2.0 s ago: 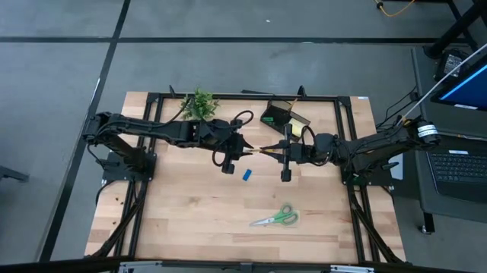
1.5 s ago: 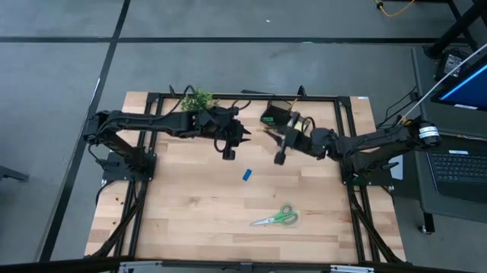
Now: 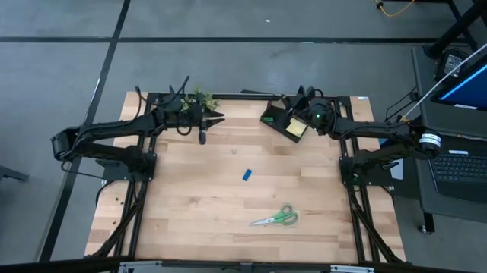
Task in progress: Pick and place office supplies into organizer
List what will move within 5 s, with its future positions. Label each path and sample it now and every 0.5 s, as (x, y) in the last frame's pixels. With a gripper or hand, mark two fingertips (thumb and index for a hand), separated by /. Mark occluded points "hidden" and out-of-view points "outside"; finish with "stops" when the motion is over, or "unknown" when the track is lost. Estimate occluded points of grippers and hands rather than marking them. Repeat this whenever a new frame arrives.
robot's left gripper: (224, 116)/(225, 119) (224, 116)/(225, 119) (224, 117)/(225, 120) (225, 119)/(225, 122) (226, 125)/(226, 128) (226, 133)/(227, 136) (230, 140)/(230, 141) (233, 144)/(232, 147) (233, 147)/(231, 153) (236, 150)/(234, 155) (232, 149)/(230, 154)
robot's right gripper: (279, 97)/(280, 96) (278, 97)/(279, 96) (274, 97)/(275, 96) (274, 99)/(277, 97) (271, 99)/(274, 95) (278, 112)/(278, 112) (278, 119)/(278, 118) (277, 122)/(277, 122) (273, 123)/(273, 123) stops

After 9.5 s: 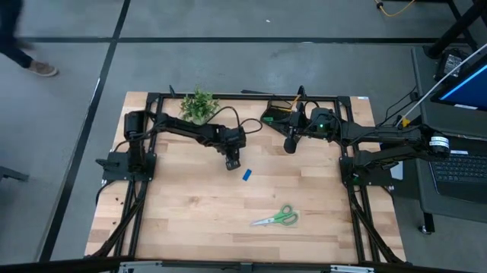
hand on the left: outside (39, 9)/(34, 11) (119, 7)/(114, 9) (183, 5)/(179, 7) outside outside outside outside outside outside outside
robot's left gripper: (234, 152)/(236, 159) (236, 151)/(238, 158) (235, 153)/(237, 157) (236, 154)/(236, 156) (238, 152)/(238, 155) (243, 149)/(243, 152) (250, 137)/(251, 140) (250, 137)/(250, 141) (249, 136)/(249, 139) (247, 135)/(247, 138) (245, 134)/(245, 138)
robot's right gripper: (272, 124)/(272, 123) (272, 124)/(272, 123) (272, 124)/(272, 123) (272, 124)/(273, 123) (272, 124)/(273, 123) (272, 125)/(273, 123) (271, 128)/(272, 127) (269, 138)/(269, 137) (255, 143)/(255, 140) (246, 143)/(248, 138) (247, 138)/(249, 133)

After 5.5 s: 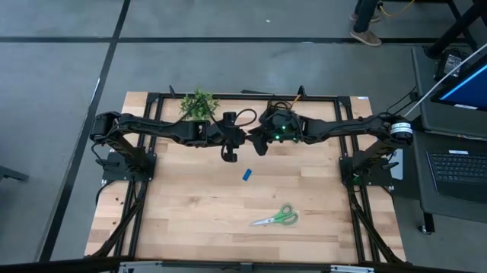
robot's right gripper: (245, 138)/(248, 133) (244, 138)/(247, 133) (244, 137)/(247, 133) (245, 135)/(246, 133) (245, 135)/(246, 134) (245, 135)/(246, 134) (248, 133)/(248, 133) (258, 127)/(258, 127) (268, 121)/(269, 120) (274, 120)/(275, 120) (275, 122)/(275, 121)

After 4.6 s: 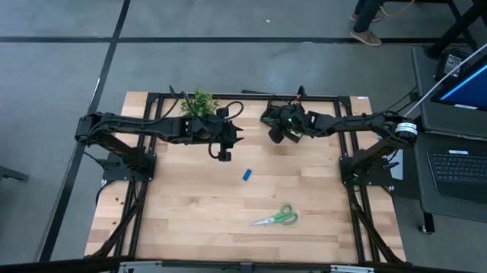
robot's left gripper: (242, 130)/(243, 137) (245, 134)/(245, 140) (245, 134)/(245, 140) (245, 134)/(244, 140) (242, 142)/(243, 148) (243, 155)/(243, 160) (247, 164)/(249, 171) (245, 170)/(249, 177) (246, 173)/(250, 180) (243, 171)/(247, 177) (242, 171)/(247, 178)
robot's right gripper: (275, 120)/(275, 120) (275, 122)/(275, 122) (276, 120)/(278, 119) (274, 123)/(277, 119) (266, 124)/(266, 124) (266, 129)/(266, 129) (275, 146)/(275, 145) (275, 154)/(275, 153) (275, 157)/(275, 156) stops

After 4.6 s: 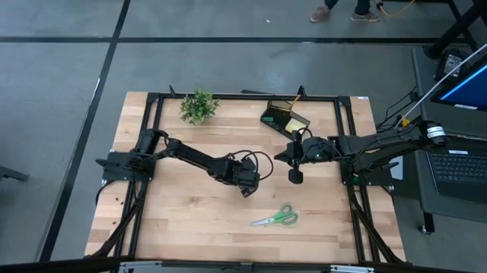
hand on the right: outside outside outside outside outside (151, 40)/(158, 42) (58, 114)/(65, 117) (34, 156)/(43, 156) outside outside outside
robot's left gripper: (242, 170)/(246, 177) (242, 172)/(246, 178) (243, 172)/(246, 177) (244, 173)/(246, 177) (248, 163)/(249, 167) (249, 153)/(250, 158) (250, 152)/(250, 156) (250, 151)/(251, 155) (256, 151)/(256, 156) (254, 152)/(255, 156) (237, 144)/(238, 150)
robot's right gripper: (275, 159)/(275, 158) (274, 159)/(274, 158) (274, 159)/(274, 158) (274, 159)/(274, 157) (272, 157)/(272, 156) (270, 161)/(270, 157) (258, 160)/(259, 153) (255, 158)/(256, 152) (255, 158)/(256, 153) (255, 155)/(255, 155) (257, 153)/(257, 152)

